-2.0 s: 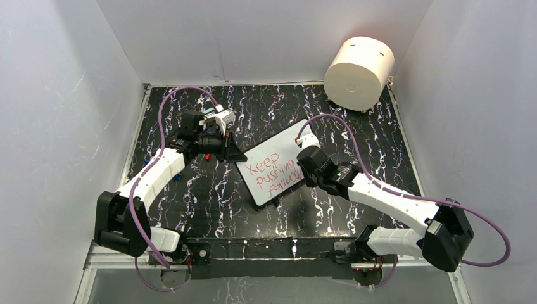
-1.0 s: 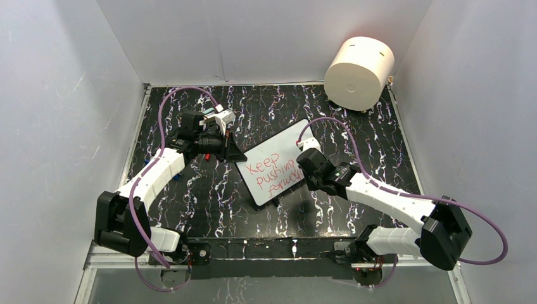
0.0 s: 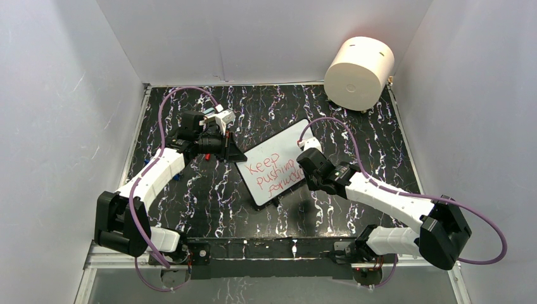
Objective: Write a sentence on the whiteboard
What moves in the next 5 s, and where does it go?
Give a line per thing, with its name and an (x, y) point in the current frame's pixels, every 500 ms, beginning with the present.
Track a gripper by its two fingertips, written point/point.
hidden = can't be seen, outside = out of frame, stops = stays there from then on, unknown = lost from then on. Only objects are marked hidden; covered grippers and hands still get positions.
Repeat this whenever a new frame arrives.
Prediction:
robot's left gripper: (245, 158)/(246, 158) (245, 158)/(246, 158) (245, 158)/(246, 158) (246, 158)/(246, 158) (245, 156)/(246, 157) (230, 141)/(240, 145) (197, 131)/(215, 132) (199, 151)/(212, 151) (202, 155)/(210, 155) (205, 158)/(211, 158) (206, 158)/(211, 158)
robot's right gripper: (311, 180)/(314, 179) (312, 180)/(315, 179) (314, 178)/(316, 177) (314, 176)/(316, 176) (317, 174)/(319, 173) (324, 173)/(326, 172) (329, 170)/(332, 169) (333, 168)/(335, 167) stops

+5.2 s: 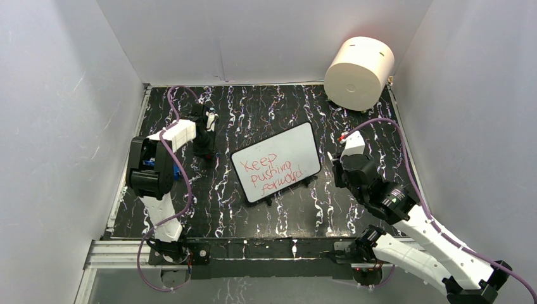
white marker pen: (335, 165) (335, 165) (335, 165) (335, 165) (333, 166) (333, 166) (333, 166) (333, 166) (329, 166) (323, 166) (308, 162)
robot's left gripper: (205, 158)/(212, 158) (206, 157)/(210, 157) (206, 157)/(208, 157) (204, 160)/(206, 160) (204, 160)/(206, 161) (205, 164)/(208, 164) (205, 162)/(210, 162) (208, 160)/(210, 161) (203, 148)/(205, 148) (208, 132)/(210, 133) (225, 135)/(227, 137)
robot's right gripper: (334, 167)/(337, 166) (335, 167)/(337, 166) (335, 167)/(337, 166) (334, 167)/(336, 167) (332, 168)/(335, 168) (332, 168)/(335, 168) (332, 168)/(335, 168) (332, 168)/(335, 168) (331, 168)/(333, 168) (323, 168)/(325, 167) (308, 164)/(310, 163)

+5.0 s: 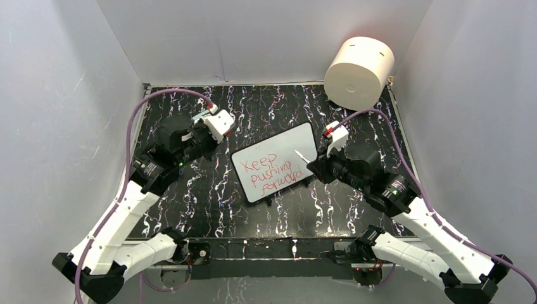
white marker pen: (308, 162) (296, 162) (284, 165) (282, 169) (281, 170) (280, 171) (280, 172) (278, 172) (275, 172) (282, 164) (287, 161)
red marker cap: hidden hidden hidden hidden hidden hidden hidden hidden (261, 165) (271, 157) (275, 152)
robot's left gripper: (225, 135)/(226, 137) (246, 150)/(246, 153) (255, 158)/(256, 161) (255, 157)/(255, 160) (257, 159)/(257, 162) (257, 159)/(257, 162) (260, 161)/(260, 164) (266, 168)/(265, 171) (268, 172)/(267, 175) (283, 165)/(283, 169) (251, 130)/(264, 137)
robot's right gripper: (308, 164)/(310, 163) (296, 164)/(298, 162) (285, 168)/(287, 166) (284, 170)/(285, 168) (282, 169)/(283, 168) (281, 170)/(282, 168) (282, 171)/(283, 169) (280, 174)/(281, 173) (280, 178)/(281, 177) (283, 166)/(285, 165) (288, 168)/(289, 167)

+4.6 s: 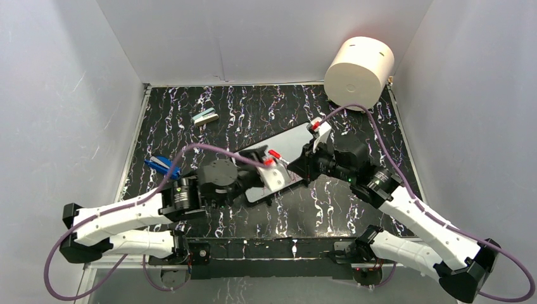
robot's left gripper: (268, 146)/(274, 158) (259, 136)/(270, 140) (270, 140)/(278, 143) (274, 139)/(282, 141) (275, 143)/(284, 146) (267, 136)/(278, 139) (274, 140)/(284, 143) (272, 141)/(283, 144) (271, 139)/(282, 143) (273, 143)/(282, 146) (270, 143)/(284, 147)

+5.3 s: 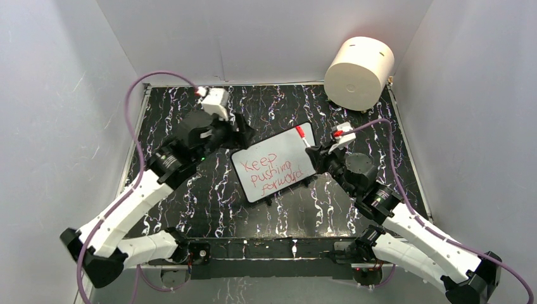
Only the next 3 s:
white marker pen: (307, 144) (337, 154) hidden hidden hidden (342, 183) (342, 183)
red marker cap: (300, 132) (337, 142) hidden hidden hidden (346, 170) (346, 170)
robot's left gripper: (236, 127)/(256, 130) (184, 146)/(211, 145) (168, 155)/(195, 152) (157, 160)/(182, 155) (160, 162)/(186, 159) stops
robot's right gripper: (308, 147)/(310, 147) (337, 156)/(340, 156) (345, 176)/(347, 177) (341, 176)/(350, 180) (354, 153)/(375, 162) (369, 152)/(397, 158) (367, 153)/(395, 158)

